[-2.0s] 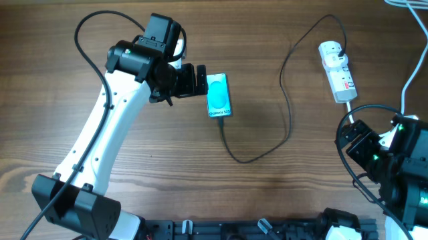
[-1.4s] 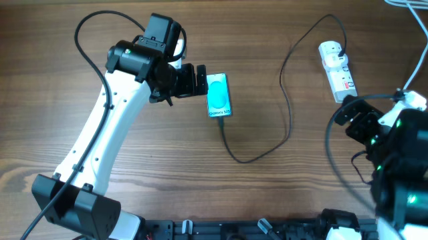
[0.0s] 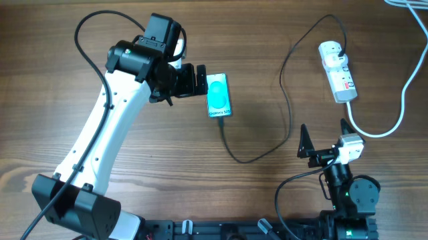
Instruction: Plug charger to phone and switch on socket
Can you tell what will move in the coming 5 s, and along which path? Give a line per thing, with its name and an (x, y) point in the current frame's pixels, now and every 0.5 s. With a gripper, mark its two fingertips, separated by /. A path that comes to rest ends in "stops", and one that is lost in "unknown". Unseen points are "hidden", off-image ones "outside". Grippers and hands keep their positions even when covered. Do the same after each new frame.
robot's left gripper: (172, 93)/(206, 88) (172, 93)/(206, 88) (172, 93)/(206, 88) (169, 92)/(204, 88) (157, 98)/(192, 94) (115, 125)/(148, 112) (104, 132)/(140, 122) (112, 139)/(148, 136) (113, 140)/(148, 138) (113, 128)/(149, 128) (109, 118)/(146, 121)

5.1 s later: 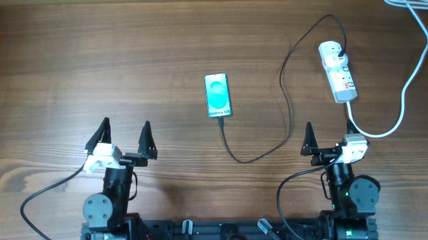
robot's left gripper: (108, 118)/(146, 121) (106, 128)/(143, 127) (102, 129)/(139, 126) stops

